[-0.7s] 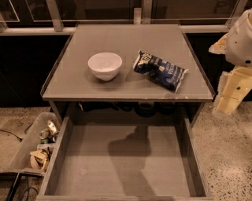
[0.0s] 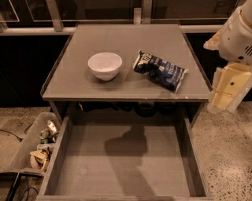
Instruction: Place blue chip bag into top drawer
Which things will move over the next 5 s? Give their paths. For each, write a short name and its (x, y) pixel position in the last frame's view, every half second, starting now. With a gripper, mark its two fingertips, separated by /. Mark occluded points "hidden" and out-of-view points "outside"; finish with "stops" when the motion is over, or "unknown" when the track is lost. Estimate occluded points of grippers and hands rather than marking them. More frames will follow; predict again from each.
robot gripper with tan fingers: (214, 110)/(204, 46) (199, 101)/(193, 42) (187, 95)/(188, 39) (178, 89)/(185, 37) (171, 81)/(180, 32) (164, 83)/(171, 39) (159, 85)/(167, 46) (156, 86)/(163, 52) (156, 79)/(161, 58) (156, 74)/(160, 63) (156, 73)/(160, 62)

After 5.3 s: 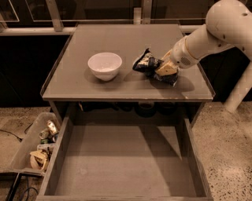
blue chip bag: (156, 68) (163, 76) (169, 88) (170, 106) (161, 131) (160, 137) (156, 141) (149, 145) (144, 148) (143, 150) (142, 151)
robot gripper with tan fingers: (156, 72)/(160, 62) (164, 79)/(169, 68) (170, 92)/(176, 78) (170, 110)/(176, 95) (162, 135)/(167, 122) (161, 141)/(166, 129) (156, 145)/(161, 133) (150, 148)/(154, 137) (145, 151)/(150, 141) (144, 152)/(148, 142) (142, 154)/(147, 143)

